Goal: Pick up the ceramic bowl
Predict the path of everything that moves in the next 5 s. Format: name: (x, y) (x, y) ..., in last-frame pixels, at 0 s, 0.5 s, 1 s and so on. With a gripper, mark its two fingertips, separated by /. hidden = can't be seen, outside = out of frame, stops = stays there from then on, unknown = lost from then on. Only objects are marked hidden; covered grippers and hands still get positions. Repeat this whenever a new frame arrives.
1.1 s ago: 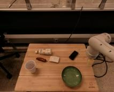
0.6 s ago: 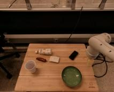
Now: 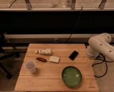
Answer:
robot's right gripper: (88, 67)/(84, 54) (88, 67)/(84, 54) (87, 69)/(83, 56) (87, 70)/(81, 58) (87, 71)/(79, 60) (86, 72)/(76, 62) (86, 73)/(74, 64) (86, 74)/(74, 66) (85, 75)/(73, 68) (85, 75)/(73, 69) (85, 76)/(72, 70)

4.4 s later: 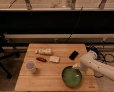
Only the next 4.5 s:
green ceramic bowl: (72, 77) (72, 77) (72, 77) (71, 77) (70, 76) (70, 75) (69, 72) (69, 68) (69, 65) (70, 63)
robot's right gripper: (85, 75)/(73, 69) (85, 76)/(73, 70) (84, 76)/(72, 71) (84, 76)/(72, 71) (82, 76)/(72, 72) (78, 75)/(75, 74) (77, 74)/(76, 73) (78, 71)/(77, 71) (79, 68)/(78, 68) (80, 66)/(79, 66)

